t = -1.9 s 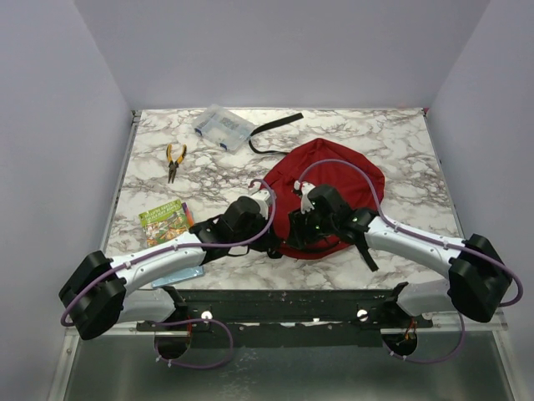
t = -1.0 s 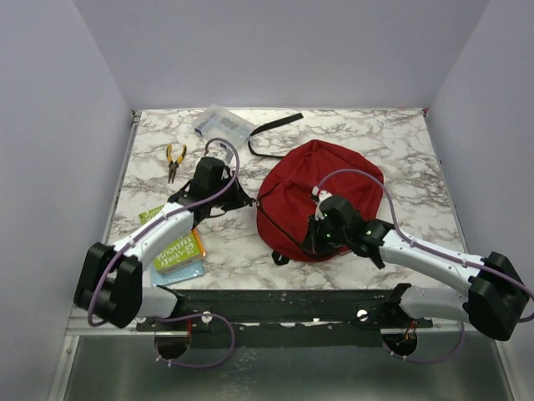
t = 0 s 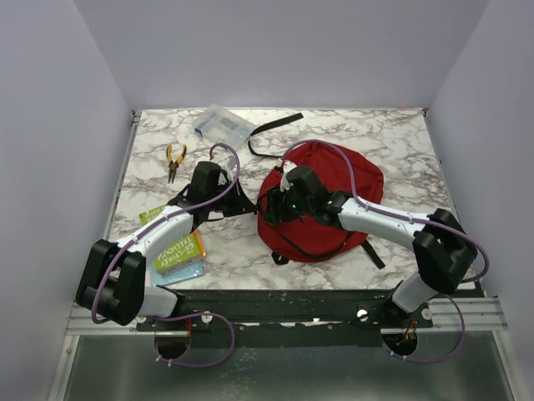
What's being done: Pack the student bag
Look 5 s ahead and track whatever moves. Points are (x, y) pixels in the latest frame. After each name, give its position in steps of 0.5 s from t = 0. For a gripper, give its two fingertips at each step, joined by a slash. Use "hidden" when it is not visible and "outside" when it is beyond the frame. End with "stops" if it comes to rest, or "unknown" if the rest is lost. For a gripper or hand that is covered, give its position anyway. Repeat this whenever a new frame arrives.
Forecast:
robot's left gripper: (256, 208)/(256, 208) (255, 205)/(255, 205) (263, 180)/(263, 180) (266, 171)/(266, 171) (249, 178)/(263, 175) (231, 213)/(248, 210) (247, 233)/(261, 225) (271, 244)/(280, 239) (271, 244)/(280, 240) (269, 244)/(281, 238) (248, 225)/(261, 221)
robot's right gripper: (263, 218)/(274, 214) (270, 224)/(270, 224) (270, 225)/(270, 225) (276, 227)/(285, 224) (292, 238)/(307, 231) (284, 243)/(299, 235) (288, 254)/(304, 246) (294, 244)/(294, 244) (306, 214)/(306, 214) (321, 192)/(321, 192) (297, 222)/(304, 220)

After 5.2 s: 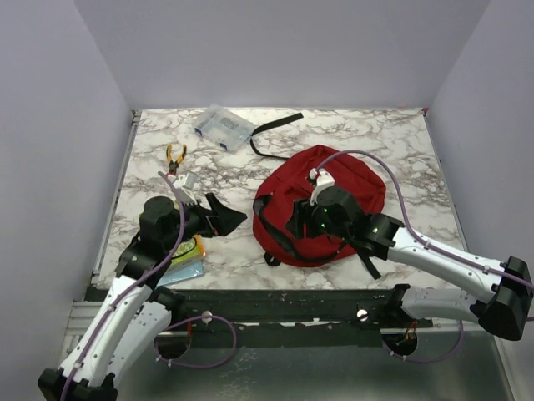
green Treehouse book: (171, 236) (171, 236) (171, 236) (174, 234) (182, 230) (187, 227) (195, 225) (198, 222) (206, 208) (235, 185) (264, 168)
purple and orange Roald Dahl book: (175, 236) (175, 236) (175, 236) (176, 236) (182, 233) (187, 231) stops
robot's left gripper: (227, 215)/(246, 215) (167, 217)/(191, 202) (138, 246)/(149, 218) (148, 244)/(157, 219) (164, 237)/(176, 214) (166, 234)/(179, 213) (176, 233)/(189, 213) (181, 229)/(194, 209) (180, 223)/(196, 207) (217, 212)/(227, 201) (262, 215)/(271, 206)
robot's right gripper: (286, 225)/(301, 219) (234, 225)/(249, 219) (208, 232)/(222, 229) (199, 233)/(214, 231) (194, 234)/(211, 233) (197, 234)/(214, 234) (199, 234)/(216, 233) (213, 236)/(220, 237) (216, 225)/(218, 226) (256, 199)/(257, 202) (273, 187)/(273, 190)

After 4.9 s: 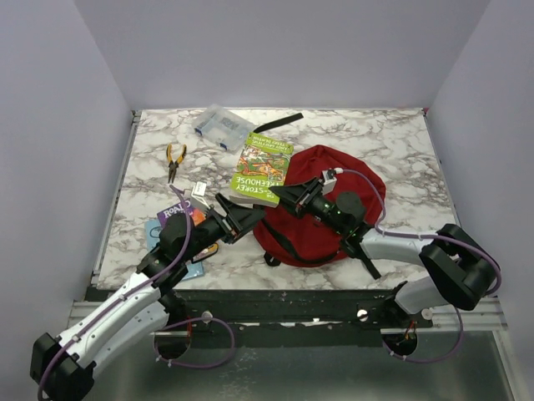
red backpack: (318, 206) (318, 206) (318, 206) (318, 206) (318, 206) (318, 206) (318, 206) (318, 206) (308, 215) (304, 219) (303, 220)
green Treehouse book: (262, 169) (271, 165) (281, 165) (288, 165) (252, 171) (228, 191) (224, 206) (229, 212) (241, 214) (252, 227) (272, 233)
robot's left gripper: (255, 221)/(264, 211) (266, 197)/(274, 186) (269, 185)/(273, 178) (276, 181)/(277, 179) (235, 179)/(237, 177) (213, 200)/(217, 198) (213, 209)/(217, 208) (219, 214)/(222, 212) (219, 214)/(223, 212) (232, 231)/(234, 228) (253, 239)/(254, 235)
robot's right gripper: (271, 190)/(270, 192) (279, 189)/(278, 192) (287, 188)/(286, 191) (292, 189)/(291, 192) (295, 200)/(308, 204) (295, 222)/(316, 215) (275, 242)/(292, 229) (293, 229)/(299, 225) (299, 203)/(299, 203) (298, 197)/(298, 197) (301, 193)/(301, 193)

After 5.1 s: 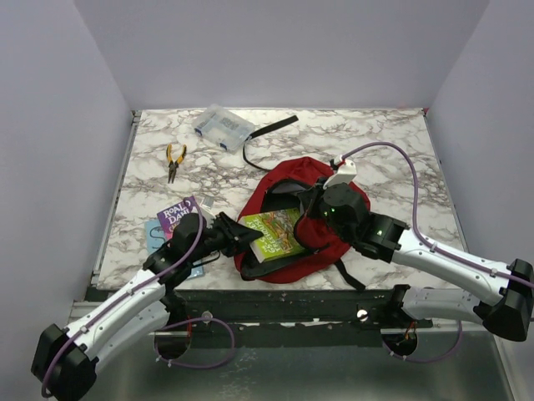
red backpack: (303, 220) (304, 221) (306, 223) (311, 221) (316, 221) (320, 221) (322, 221) (322, 220) (319, 219) (318, 219) (315, 215)
green Treehouse book: (279, 233) (293, 221) (308, 210) (315, 209) (324, 210) (325, 214) (325, 216) hidden (324, 225) (321, 226) (318, 221)
robot's left gripper: (260, 235)/(261, 232) (274, 215)/(275, 212) (299, 208)/(301, 205) (306, 207)/(308, 205) (316, 210)/(318, 207) (303, 213)/(305, 211) (321, 222)/(323, 219) (304, 232)/(313, 218) (291, 223)/(304, 209) (260, 218)/(275, 210) (263, 255)/(281, 247)
robot's right gripper: (301, 193)/(301, 193) (295, 195)/(295, 195) (301, 194)/(301, 194) (304, 193)/(304, 193) (315, 183)/(315, 183) (313, 183)/(313, 183) (303, 187)/(303, 187) (302, 185)/(302, 185) (313, 179)/(313, 179) (304, 183)/(304, 183) (286, 174)/(286, 174)

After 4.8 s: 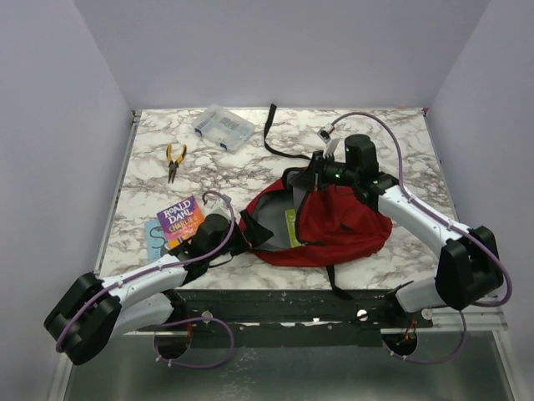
red backpack: (317, 219) (311, 210) stops
green Treehouse book: (320, 226) (314, 214) (313, 212) (312, 214) hidden hidden hidden hidden hidden hidden hidden
purple and orange Roald Dahl book: (188, 230) (188, 230) (188, 230) (188, 230) (188, 230) (188, 230) (188, 230) (188, 229) (191, 224) (194, 220) (194, 216)
robot's left gripper: (255, 241)/(273, 233) (275, 258)/(292, 250) (288, 255)/(305, 249) (242, 226)/(260, 222) (199, 216)/(222, 209) (168, 230)/(186, 210) (156, 243)/(167, 219) (164, 238)/(173, 214) (173, 230)/(182, 209) (180, 223)/(188, 209) (192, 219)/(192, 218)
robot's right gripper: (293, 182)/(293, 182) (279, 170)/(279, 170) (298, 171)/(300, 171) (307, 189)/(322, 186) (280, 177)/(303, 170) (219, 219)/(238, 209) (204, 243)/(220, 236) (208, 243)/(216, 239) (212, 239)/(215, 238) (213, 239)/(216, 238) (210, 237)/(219, 234)

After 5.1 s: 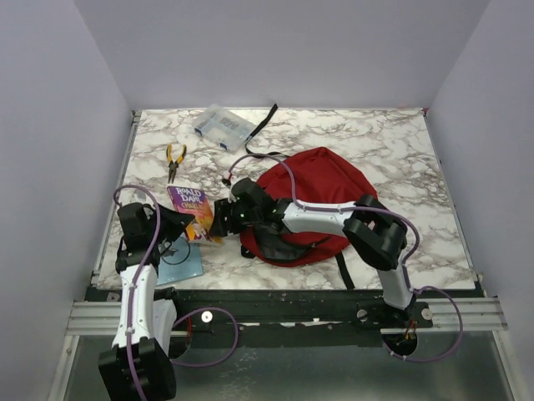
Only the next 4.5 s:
purple and orange Roald Dahl book: (194, 215) (200, 181) (208, 168) (210, 167) (206, 168) (207, 168) (226, 156) (257, 179) (270, 210) (266, 226)
robot's left gripper: (192, 216)/(193, 215) (193, 180)/(193, 179) (206, 178)/(206, 177) (204, 175)/(204, 174) (202, 179)/(202, 178) (204, 183)/(203, 182) (209, 188)/(208, 183) (201, 197)/(220, 191) (233, 205)/(245, 209) (244, 223)/(245, 227)
robot's right gripper: (209, 235)/(221, 231) (218, 219)/(232, 220) (230, 193)/(229, 206) (234, 183)/(229, 200) (236, 180)/(232, 192) (239, 175)/(239, 181) (247, 167)/(247, 168) (293, 170)/(294, 170) (299, 197)/(299, 197) (293, 206)/(293, 206)

